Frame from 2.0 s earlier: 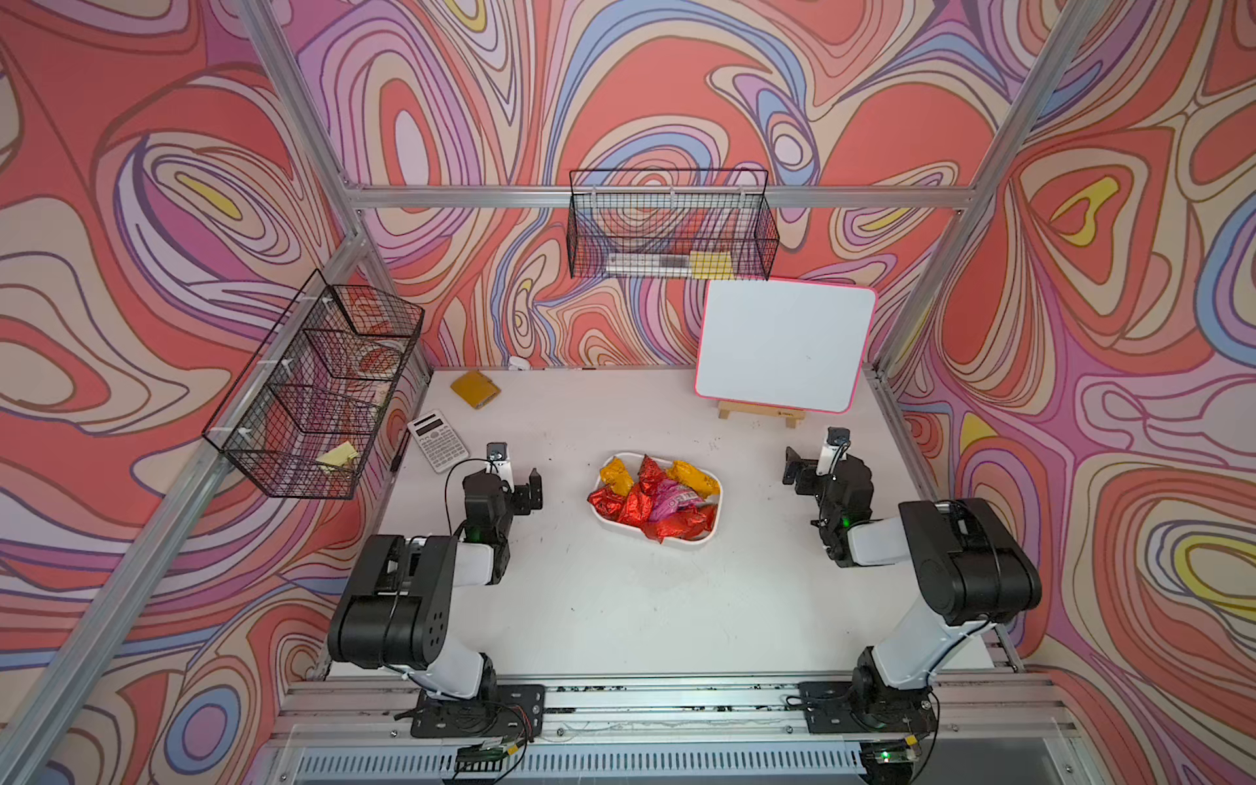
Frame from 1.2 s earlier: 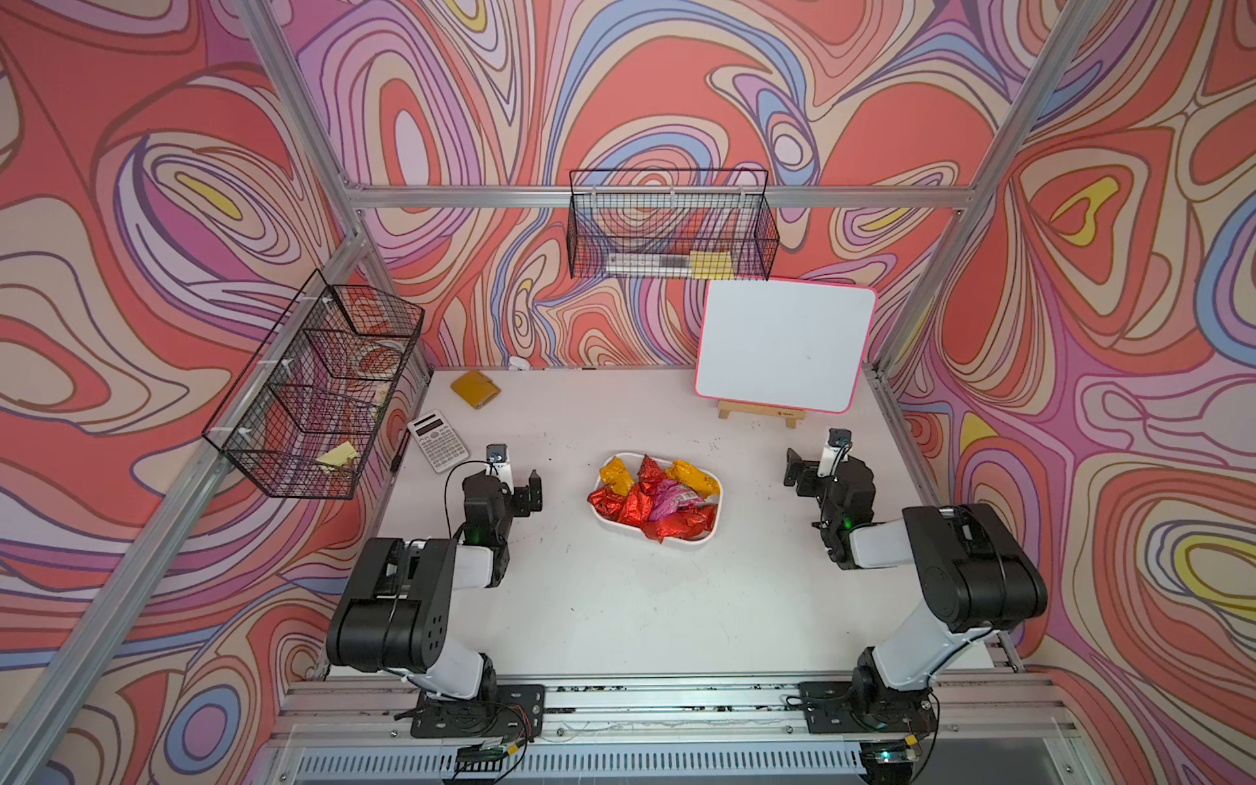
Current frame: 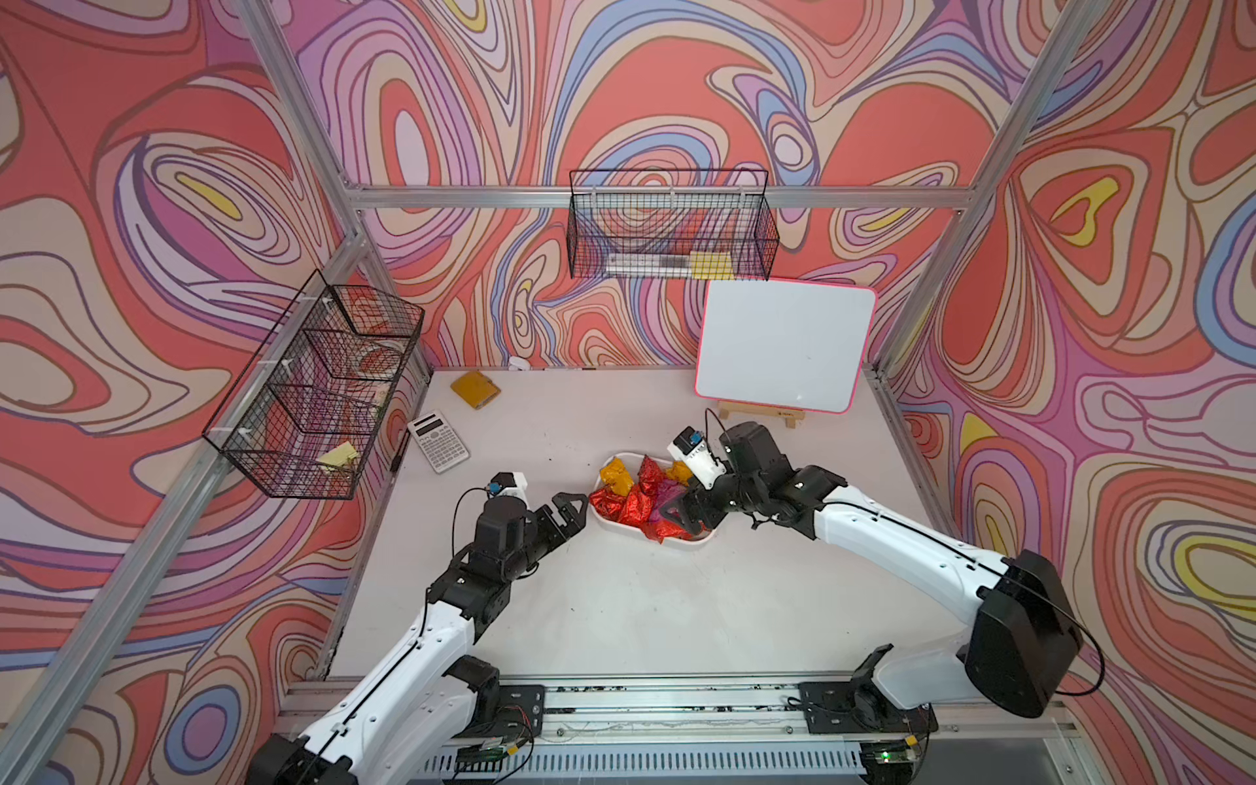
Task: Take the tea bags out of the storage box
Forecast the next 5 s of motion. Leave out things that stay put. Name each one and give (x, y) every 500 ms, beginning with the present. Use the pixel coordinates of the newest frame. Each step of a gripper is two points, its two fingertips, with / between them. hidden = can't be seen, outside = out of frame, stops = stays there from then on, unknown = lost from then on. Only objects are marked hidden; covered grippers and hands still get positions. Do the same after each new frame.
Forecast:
red tea bag: (661, 526) (661, 526) (664, 520) (671, 511) (652, 533) (600, 563) (585, 585) stops
red tea bag: (650, 473) (650, 473) (653, 471) (663, 465) (671, 459) (673, 457) (673, 457) (673, 457) hidden hidden hidden
red tea bag: (606, 502) (606, 502) (610, 497) (618, 483) (624, 473) (626, 471) (626, 471) (626, 471) hidden hidden hidden
red tea bag: (634, 508) (634, 508) (637, 504) (644, 493) (649, 485) stops
yellow tea bag: (616, 475) (616, 475) (620, 471) (631, 460) (640, 452) (642, 449) (642, 449) (642, 449) hidden hidden hidden
robot's left gripper: (554, 523)/(585, 499) (596, 544)/(615, 523) (614, 534)/(623, 523) (628, 516)/(634, 509) (618, 501)/(630, 488) (524, 532)/(539, 512) (527, 542)/(546, 522) (612, 495)/(640, 484) (654, 464)/(688, 475) (674, 448)/(701, 464) (673, 450)/(694, 463)
robot's right gripper: (662, 511)/(688, 485) (655, 537)/(671, 511) (663, 524)/(667, 517) (669, 498)/(673, 493) (663, 528)/(668, 523) (590, 573)/(597, 564) (578, 550)/(605, 520) (682, 463)/(717, 460) (715, 476)/(750, 478) (725, 480)/(760, 482) (729, 480)/(765, 482)

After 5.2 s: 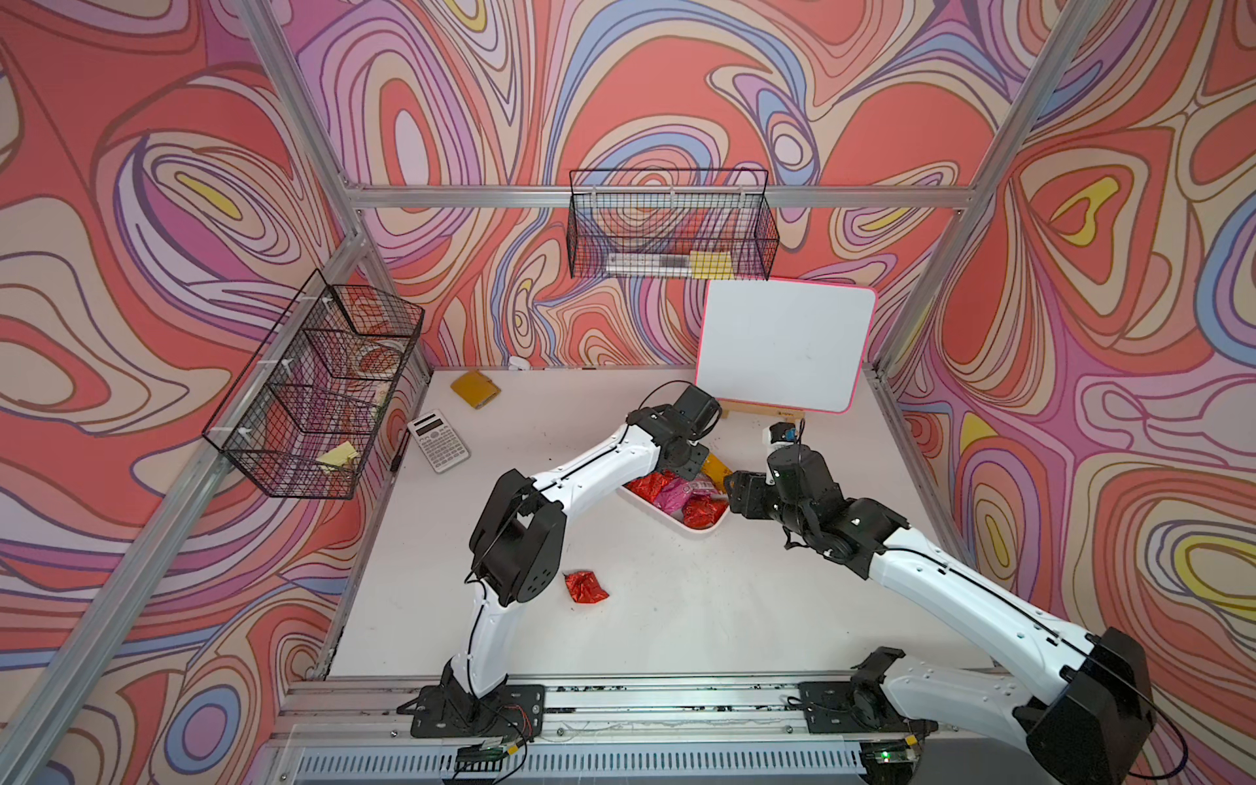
red tea bag: hidden hidden hidden hidden (626, 471) (626, 471) (626, 471) (626, 471) (624, 467) (623, 445) (615, 485)
robot's left gripper: (672, 451)/(692, 462) (673, 459)/(680, 464) (673, 456)/(674, 457) (645, 457)/(646, 457) (578, 535)/(578, 534) (562, 546)/(582, 535) (546, 531)/(572, 513) (550, 532)/(575, 514) (552, 529)/(577, 511) (551, 524)/(573, 504) (540, 530)/(559, 508)
robot's right gripper: (728, 481)/(763, 483) (727, 482)/(762, 484) (726, 482)/(762, 484) (711, 482)/(744, 482) (670, 481)/(699, 479) (647, 467)/(673, 463) (621, 465)/(644, 459) (620, 464)/(632, 460) (625, 458)/(626, 458) (626, 433)/(626, 433) (601, 482)/(602, 482)

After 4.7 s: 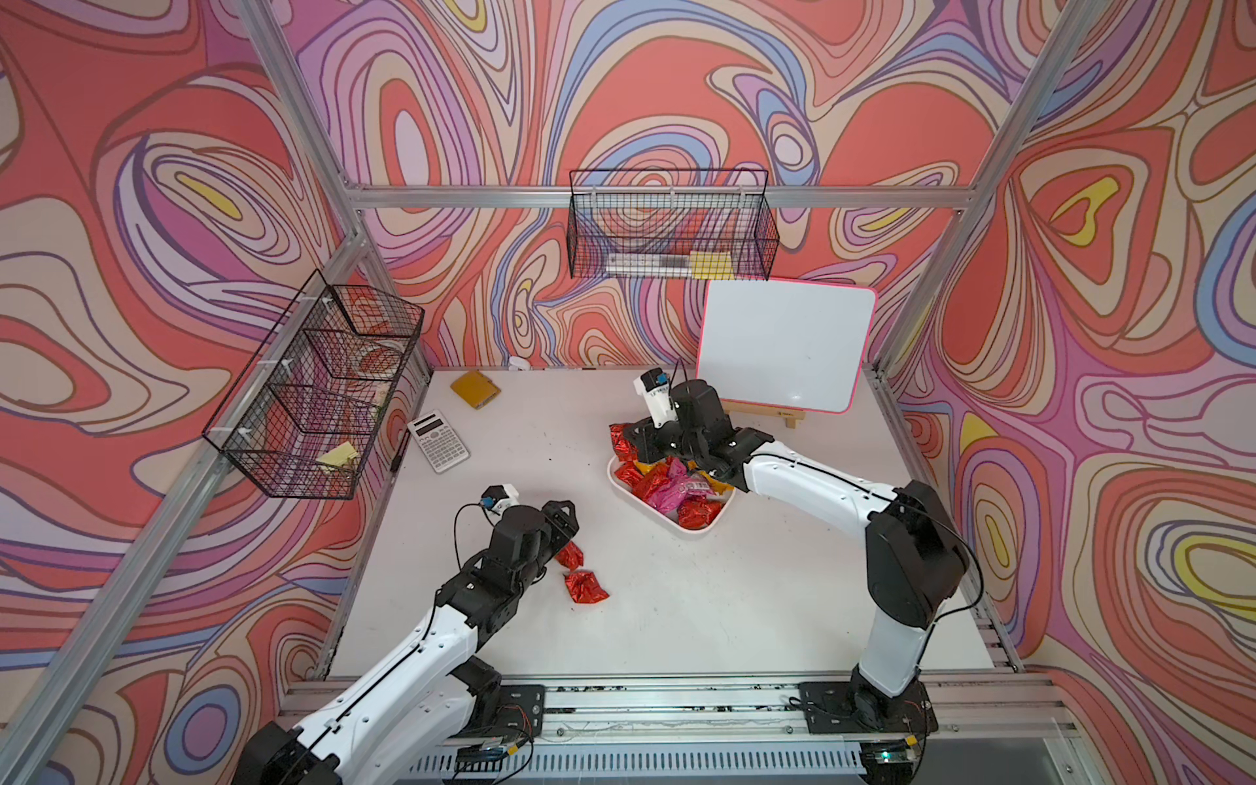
white storage box: (671, 483) (671, 483) (671, 483) (671, 483) (671, 483) (671, 483) (675, 483) (693, 488) (711, 489) stops
red tea bag: (622, 442) (610, 514) (602, 551) stops
red tea bag: (642, 481) hidden hidden hidden (642, 481) (642, 481) (642, 479) (660, 474) (681, 471) (652, 502) (626, 526)
red tea bag: (665, 469) (668, 468) (669, 467) (669, 467) hidden hidden hidden (677, 475) (691, 478) hidden hidden
red tea bag: (699, 512) hidden hidden hidden (699, 512) (699, 512) (701, 512) (707, 520) (718, 525) stops
yellow tea bag: (640, 449) (640, 448) (640, 447) (640, 447) (640, 447) (640, 447) (644, 445) (672, 445) (696, 447) hidden (701, 447)
yellow tea bag: (712, 471) (712, 471) (712, 471) (712, 471) (712, 471) (712, 471) (716, 475) (733, 490) (748, 497) hidden hidden
pink tea bag: (679, 489) (679, 489) (679, 489) hidden (679, 489) (679, 489) (679, 491) (695, 497) (710, 498) hidden hidden
robot's left gripper: (550, 524)/(570, 504) (533, 539)/(551, 516) (532, 547)/(553, 524) (579, 512)/(601, 495) (611, 495)/(626, 479) (619, 487)/(630, 475) (624, 486)/(629, 480) (639, 475)/(643, 472) (663, 473)/(670, 469) (616, 455)/(632, 445) (569, 507)/(585, 494)
robot's right gripper: (624, 432)/(625, 432) (601, 513)/(601, 512) (595, 538)/(611, 535) (620, 481)/(643, 475) (645, 464)/(671, 462) (646, 473)/(670, 472) (652, 476)/(662, 476) (674, 462)/(678, 462) (709, 470)/(713, 469) (658, 497)/(661, 496) (626, 516)/(631, 514)

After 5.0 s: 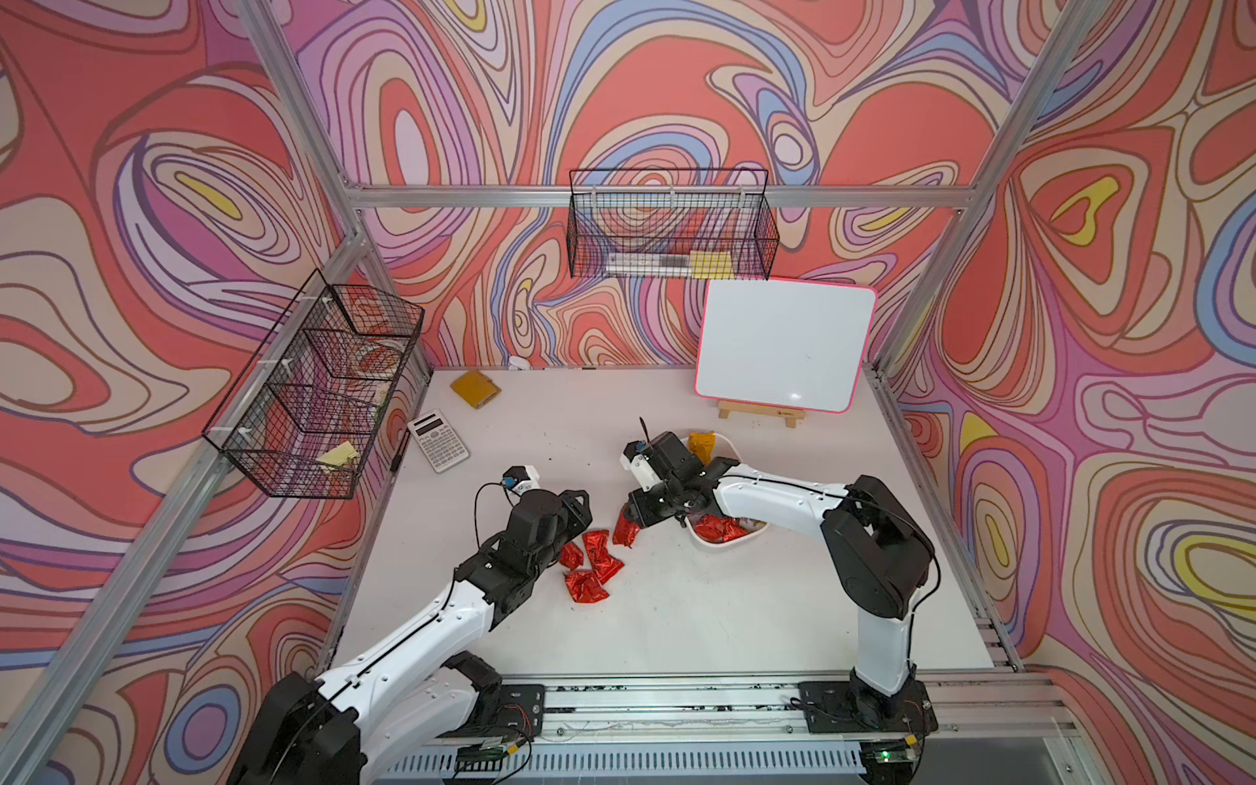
yellow tea bag: (701, 447) hidden hidden hidden hidden hidden (691, 457) hidden hidden (633, 496) (632, 495)
robot's left gripper: (569, 506)/(585, 494) (582, 486)/(602, 476) (673, 456)/(696, 453) (699, 450)/(727, 450) (701, 457)/(722, 459) (709, 451)/(710, 451) (696, 426)/(697, 427) (642, 483)/(642, 484) (630, 492)/(644, 492) (641, 468)/(658, 465) (652, 473)/(666, 468)
robot's right gripper: (626, 516)/(631, 514) (634, 495)/(652, 488) (706, 457)/(730, 456) (760, 460)/(786, 464) (767, 465)/(794, 470) (768, 467)/(795, 472) (760, 467)/(786, 471) (722, 469)/(747, 471) (722, 472)/(748, 475) (737, 478)/(764, 481) (738, 481)/(763, 481)

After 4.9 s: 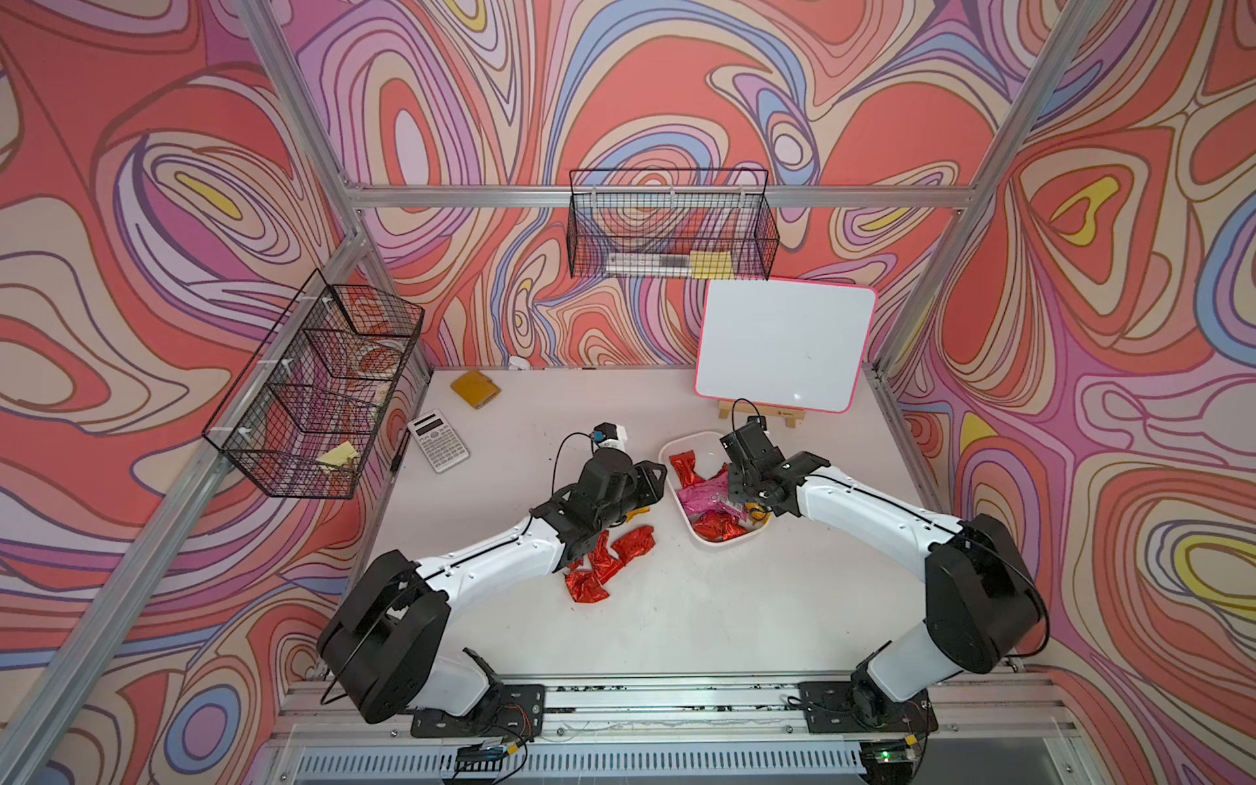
yellow tea bag: (752, 498) (752, 498) (732, 471) (672, 469) (609, 497) (589, 502) hidden (585, 502) stops
robot's left gripper: (651, 474)/(665, 469) (647, 479)/(660, 473) (626, 480)/(638, 473) (573, 503)/(583, 493) (541, 527)/(552, 515) (576, 522)/(591, 511) (630, 491)/(645, 482) (653, 504)/(666, 495) (668, 508)/(679, 501) (680, 509)/(690, 503) (659, 510)/(668, 504)
robot's right gripper: (737, 481)/(764, 481) (745, 476)/(750, 476) (750, 459)/(751, 459) (662, 448)/(663, 448) (608, 485)/(609, 485) (613, 468)/(633, 468) (678, 462)/(698, 460) (677, 473)/(696, 469) (684, 471)/(690, 470) (690, 462)/(693, 462) (684, 436)/(687, 436)

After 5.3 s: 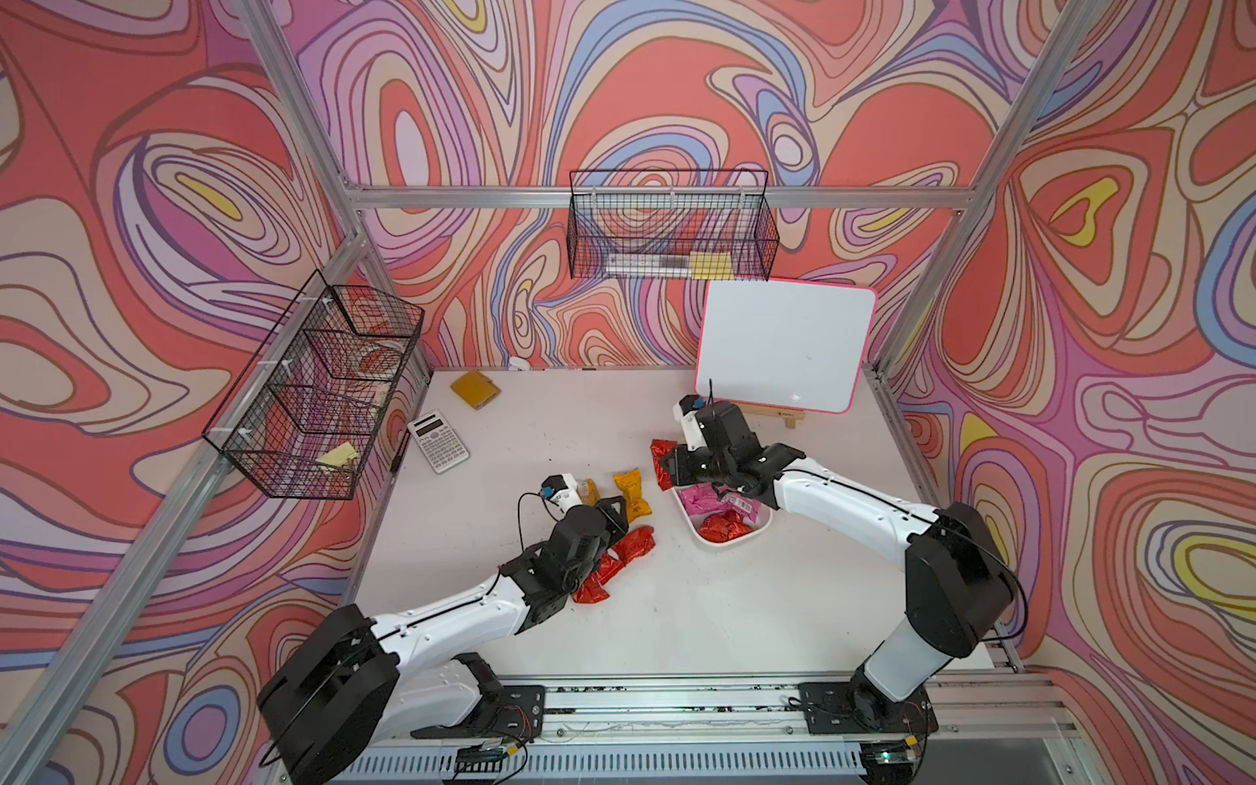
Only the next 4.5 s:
red tea bag: (665, 463) (623, 502) (622, 516) hidden hidden hidden hidden hidden hidden hidden
robot's left gripper: (613, 507)/(623, 499) (568, 532)/(578, 521) (597, 523)/(613, 512) (660, 508)/(682, 498) (679, 507)/(694, 501) (684, 503)/(689, 502) (685, 500)/(697, 498) (657, 496)/(672, 491) stops
robot's right gripper: (662, 462)/(665, 462) (612, 502)/(620, 501) (632, 484)/(651, 481) (706, 490)/(730, 489) (729, 497)/(755, 499) (729, 501)/(754, 503) (722, 515)/(750, 514) (720, 511)/(744, 506) (729, 510)/(733, 509) (705, 510)/(731, 509)

